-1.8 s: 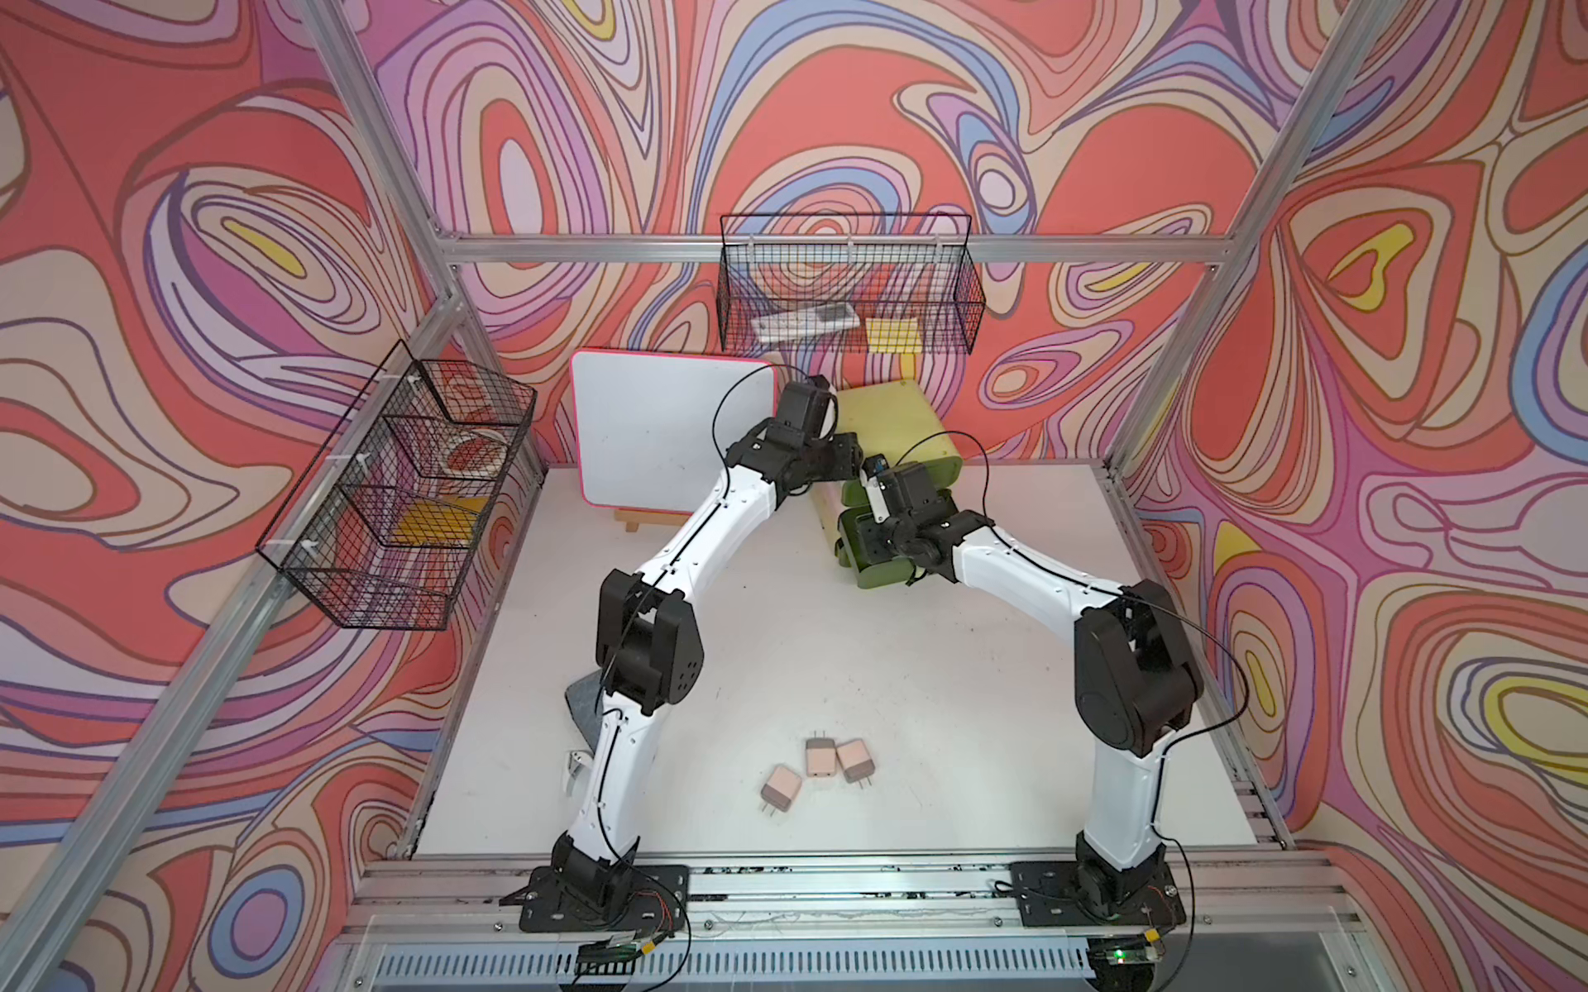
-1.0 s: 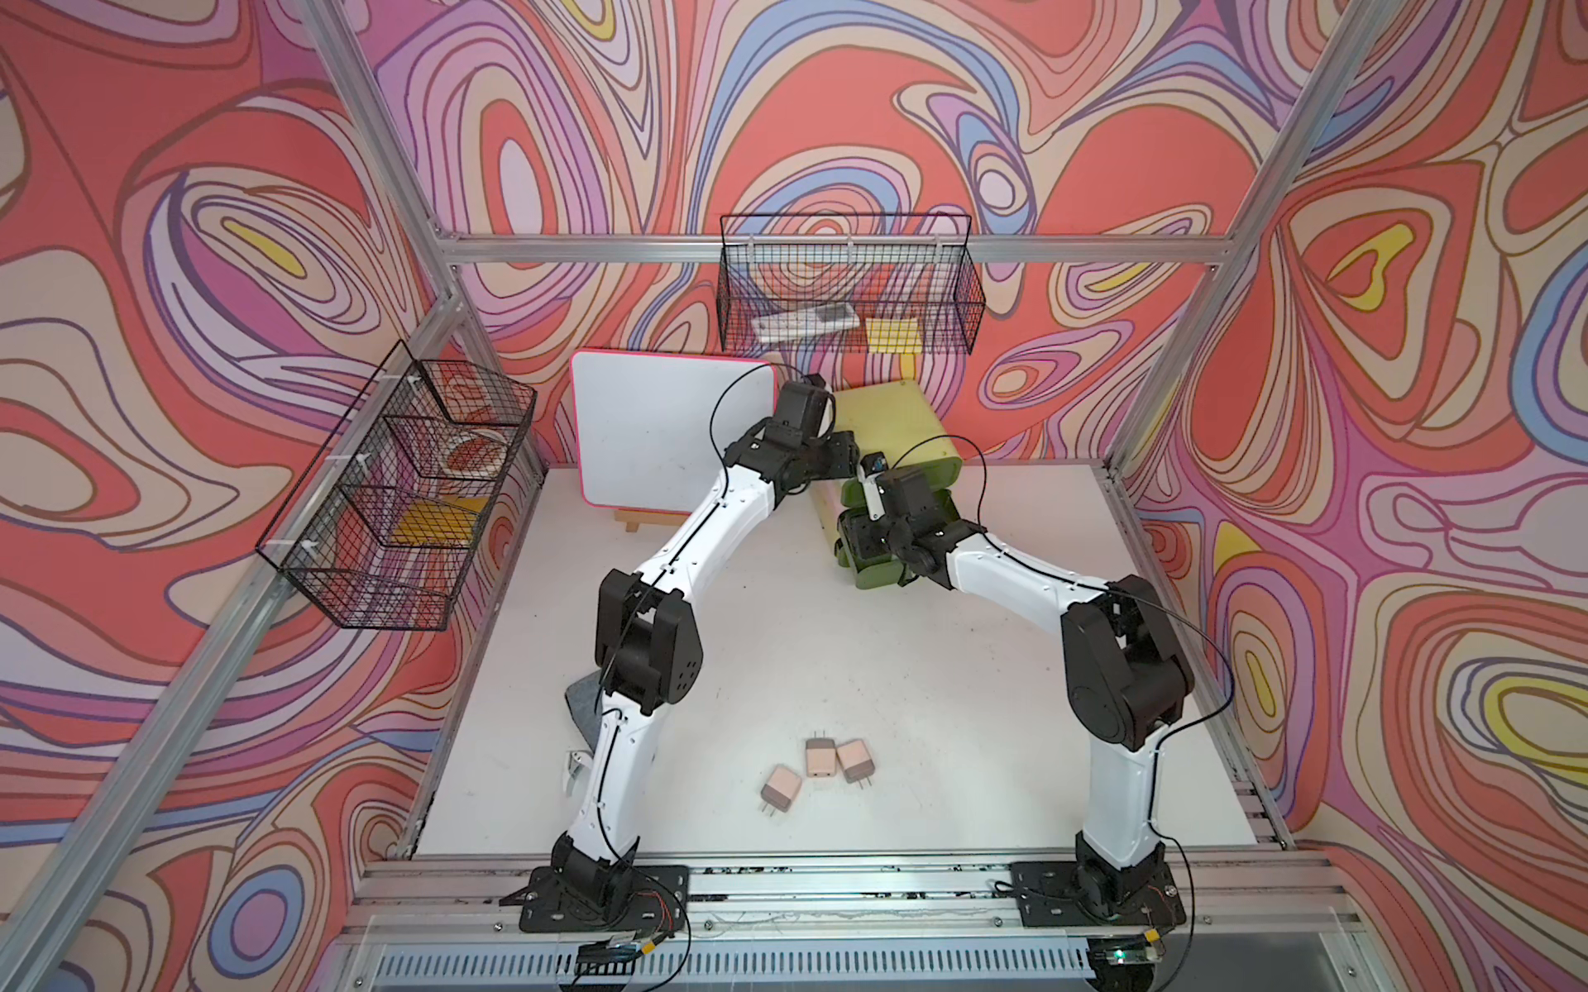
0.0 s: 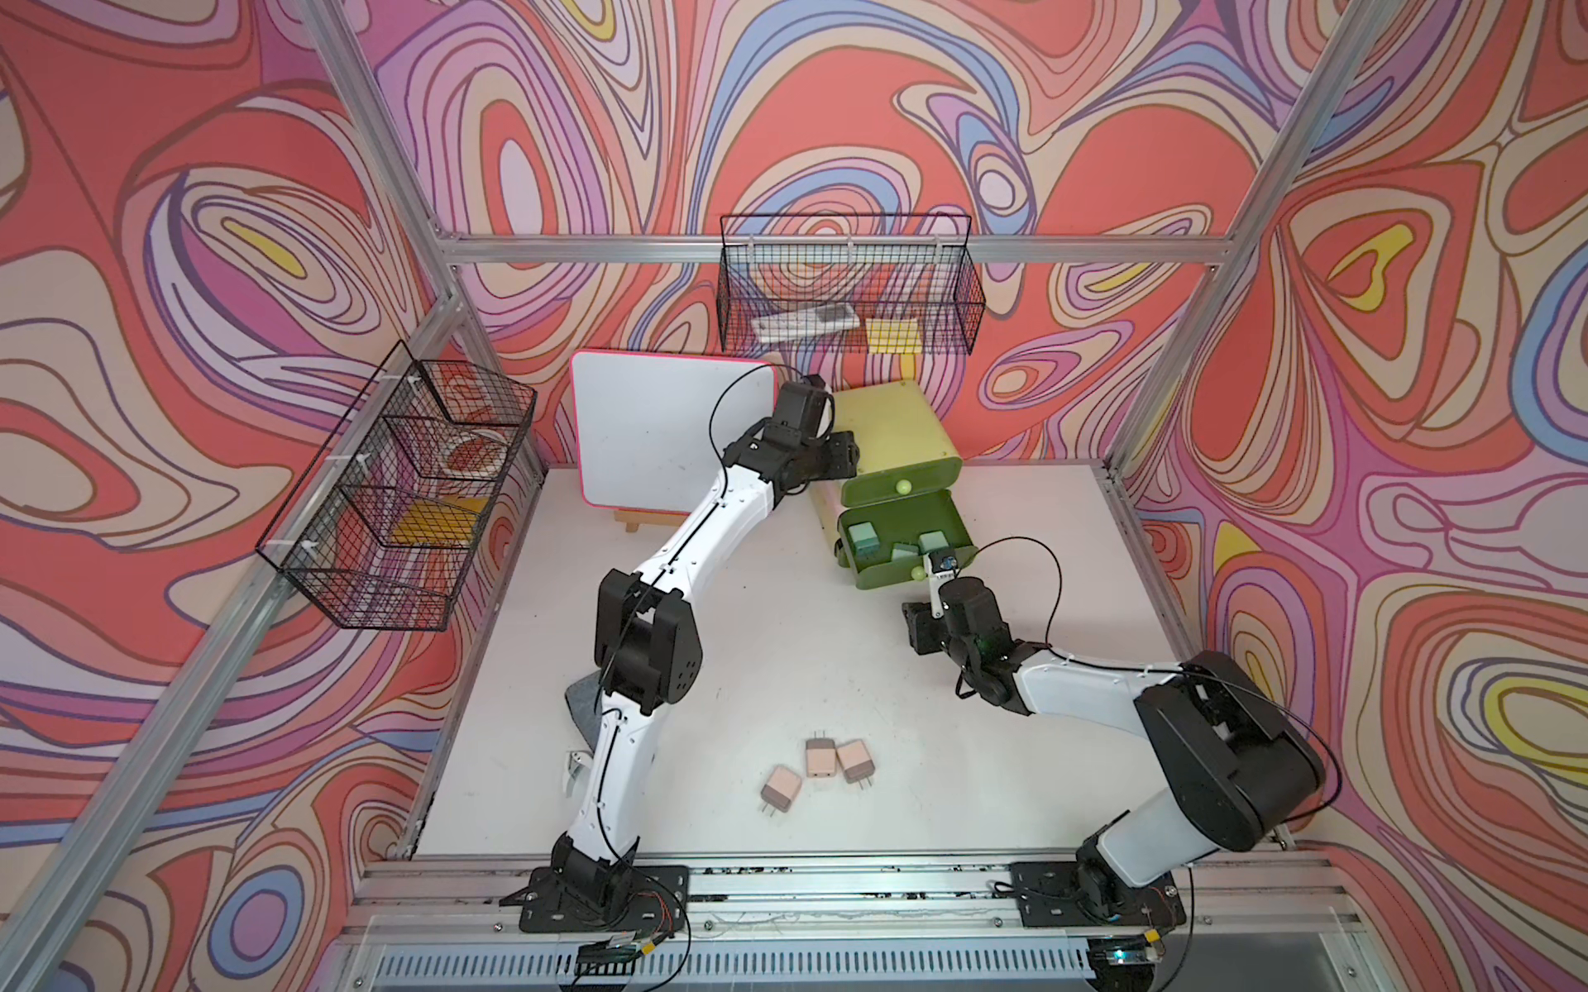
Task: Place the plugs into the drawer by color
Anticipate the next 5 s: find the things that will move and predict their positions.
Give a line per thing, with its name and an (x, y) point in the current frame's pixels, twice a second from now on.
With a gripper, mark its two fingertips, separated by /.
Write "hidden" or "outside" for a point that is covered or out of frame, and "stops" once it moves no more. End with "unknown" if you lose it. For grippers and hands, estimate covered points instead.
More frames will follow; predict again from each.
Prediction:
green drawer: (903, 541) (901, 533) (896, 521) (893, 511) (888, 501) (888, 501) (888, 501) (888, 501) (888, 501) (890, 505) (896, 524)
robot's right gripper: (906, 607)/(937, 601) (895, 575)/(922, 571) (886, 553)/(912, 549) (876, 529)/(901, 527) (871, 514)/(893, 516) (901, 540)/(912, 550) (890, 535)/(897, 547) (888, 534)/(894, 545) (883, 532)/(887, 542) (885, 541)/(888, 547) (893, 568)/(897, 574)

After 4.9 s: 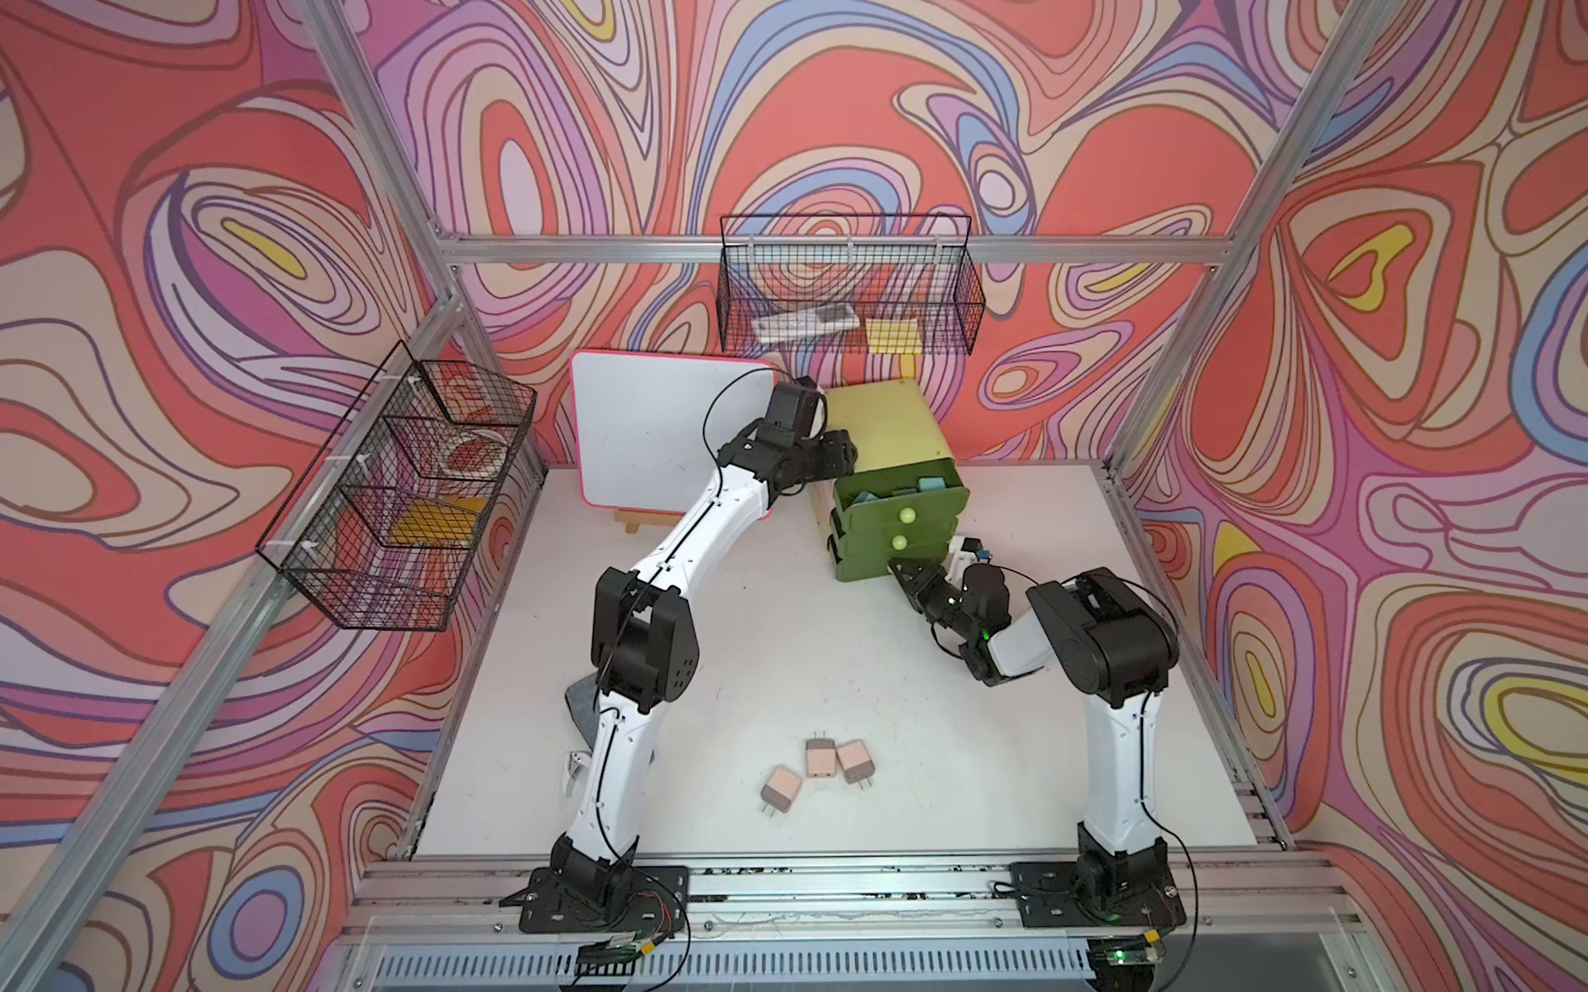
green drawer: (896, 523) (898, 527) (898, 528) (891, 518) (888, 513) (886, 514) (883, 515) (881, 513) (879, 501) stops
green drawer: (901, 498) (902, 502) (903, 503) (898, 494) (896, 489) (891, 482) (883, 471) stops
robot's right gripper: (892, 564)/(895, 570) (895, 577)/(904, 591) (907, 559)/(915, 566) (896, 528)/(903, 533) (897, 536)/(905, 542) (898, 497)/(906, 503) (883, 473)/(892, 478) (889, 535)/(899, 539) (877, 505)/(887, 509) (866, 516)/(888, 520) (882, 571)/(905, 533)

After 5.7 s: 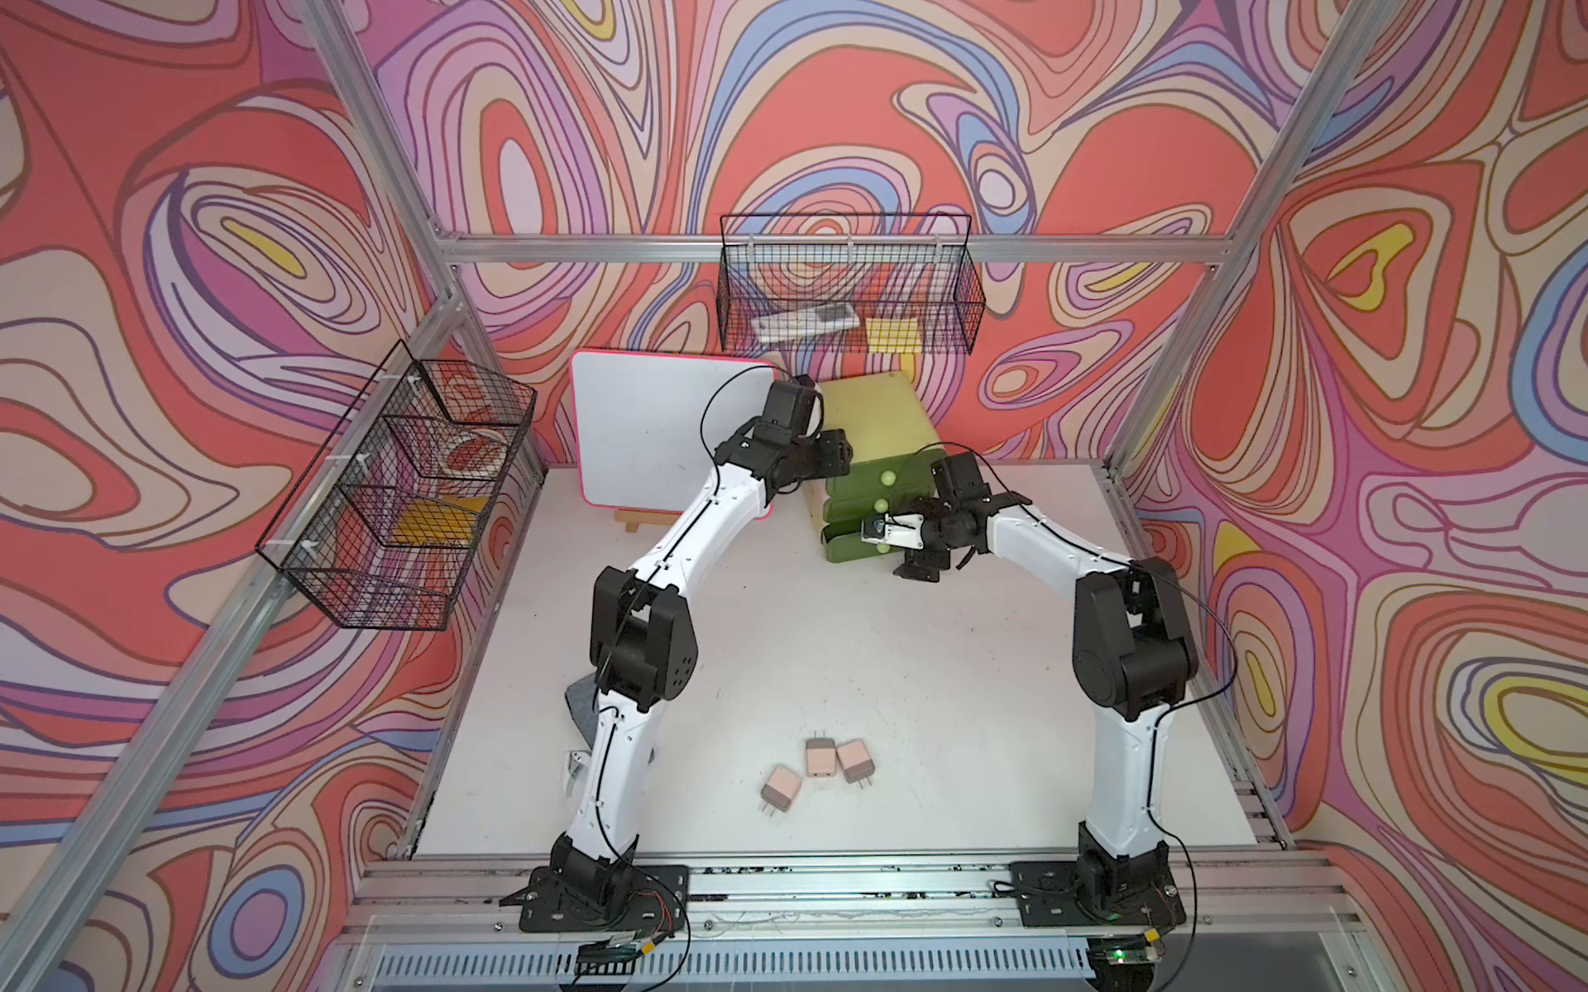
robot's right gripper: (898, 571)/(899, 521) (896, 570)/(894, 518) (887, 580)/(884, 528) (892, 605)/(891, 553) (899, 622)/(902, 569) (880, 626)/(883, 573) (855, 631)/(855, 578) (841, 628)/(840, 576) (838, 611)/(841, 559) (816, 683)/(844, 641) (841, 764)/(882, 745)

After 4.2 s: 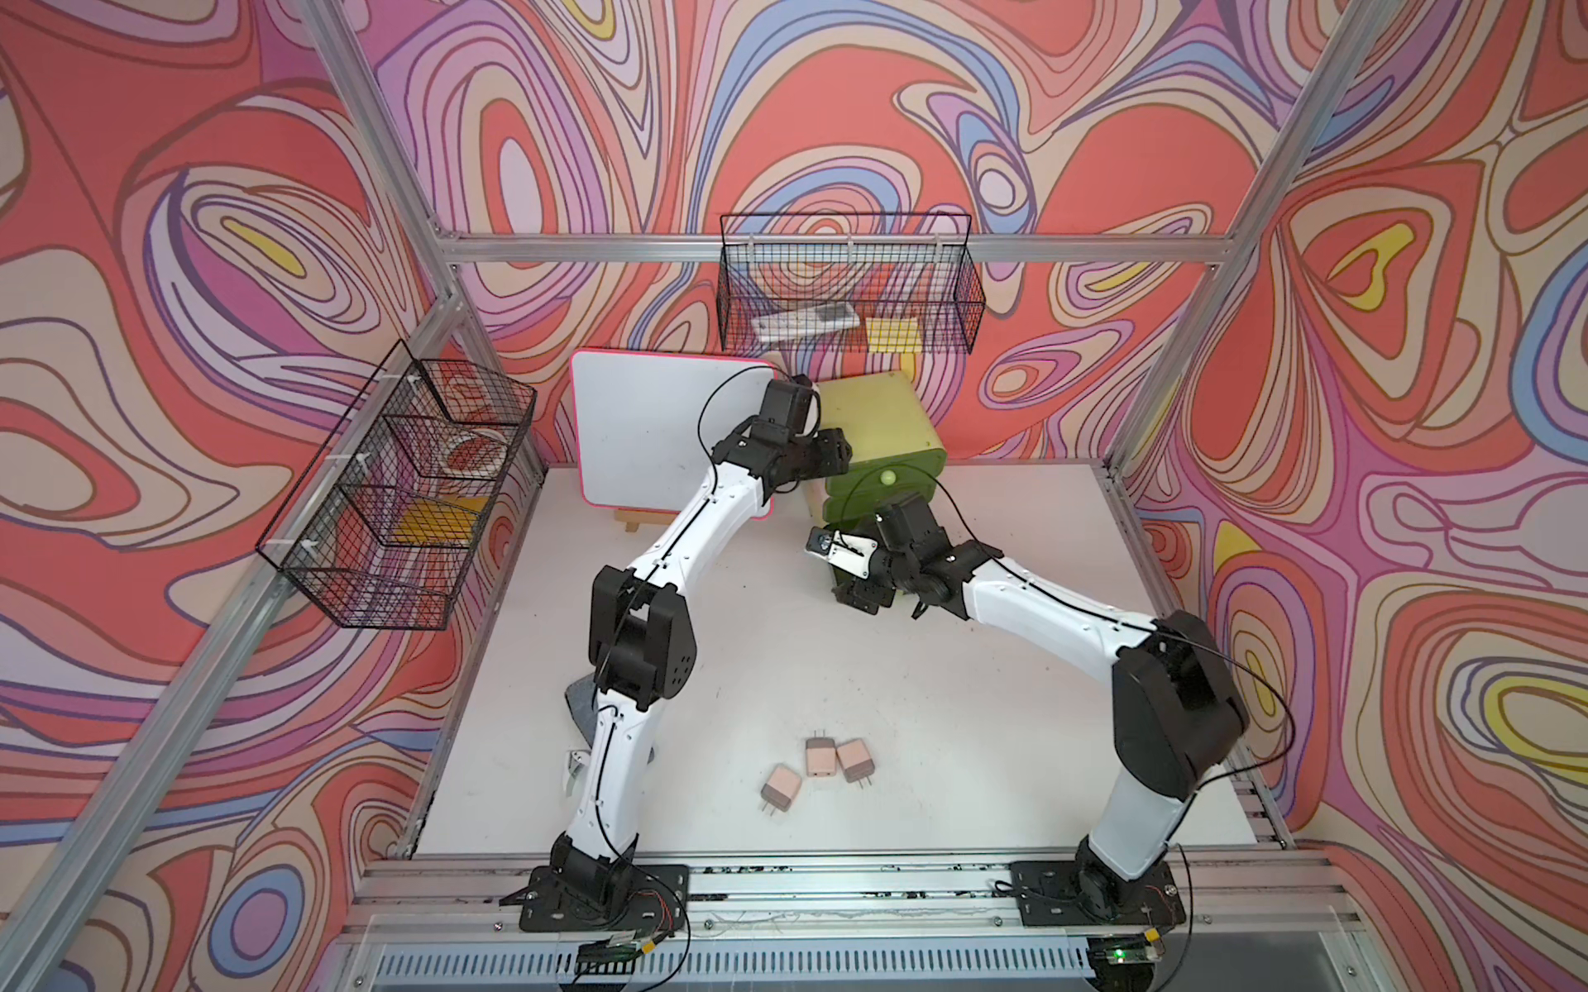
pink plug: (856, 761) hidden hidden hidden hidden hidden hidden hidden hidden (916, 553) (916, 553)
robot's right gripper: (835, 592)/(851, 541) (826, 713)/(864, 684) (846, 768)/(884, 753) (841, 771)/(876, 757) (859, 724)/(887, 714) (926, 548)/(952, 543) (913, 542)/(936, 535) (913, 544)/(936, 538) (910, 551)/(932, 545) (909, 542)/(941, 534) (807, 725)/(839, 701)

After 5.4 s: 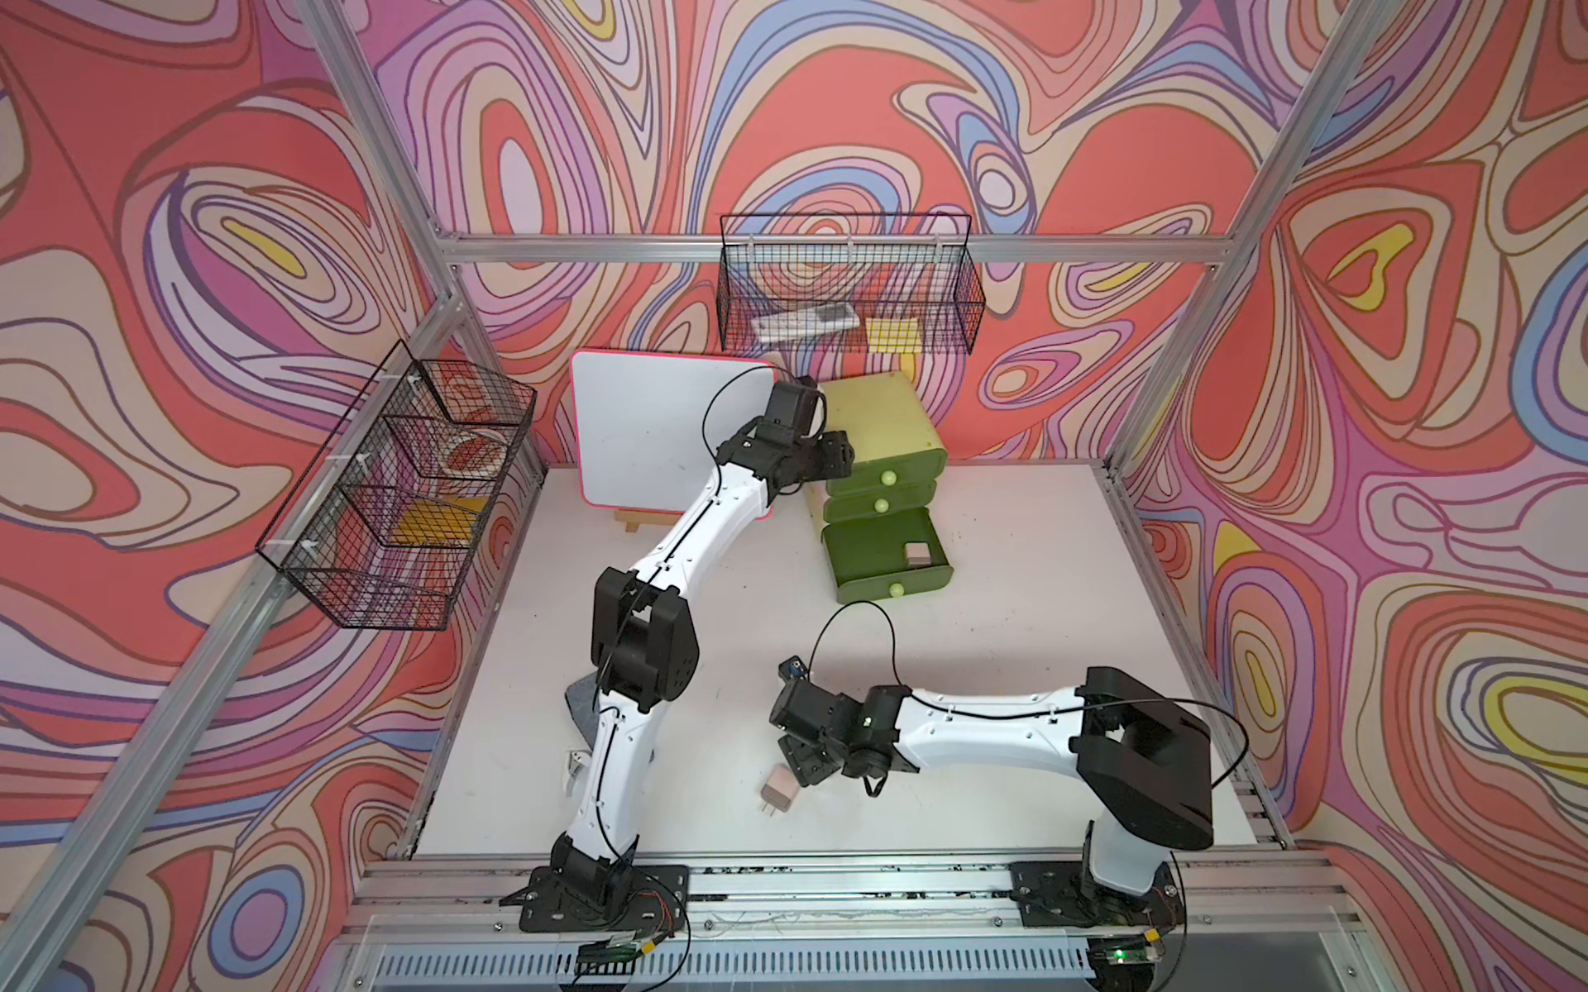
robot's right gripper: (792, 754)/(832, 728) (805, 759)/(841, 739) (820, 752)/(847, 739) (877, 586)/(903, 578) (881, 552)/(904, 544) (882, 562)/(905, 555) (880, 560)/(912, 551) (820, 669)/(848, 647) (786, 809)/(811, 765) (769, 803)/(795, 752) (770, 753)/(800, 712)

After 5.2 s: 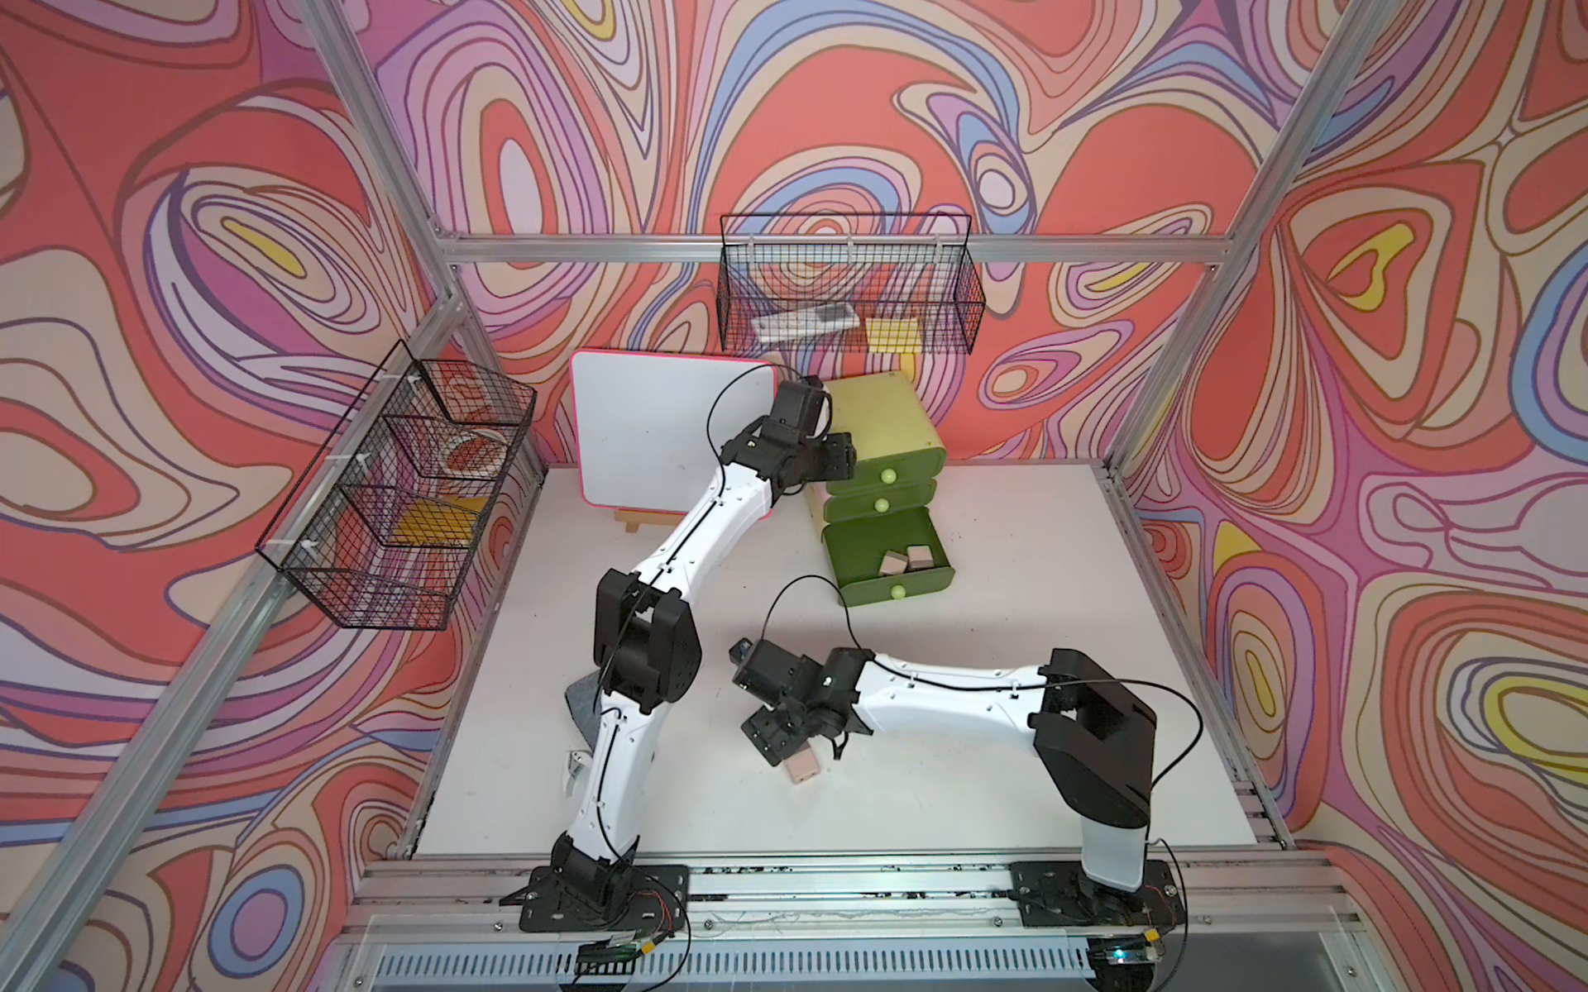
pink plug: (801, 766) (801, 766) (801, 766) hidden hidden hidden hidden hidden (854, 573) stops
robot's right gripper: (758, 739)/(795, 703) (780, 765)/(823, 742) (790, 768)/(818, 754) (859, 609)/(885, 602) (854, 558)/(878, 551) (844, 568)/(867, 562) (839, 575)/(862, 570) (836, 566)/(867, 558) (888, 573)/(908, 568) (898, 615)/(906, 614) (884, 601)/(888, 600)

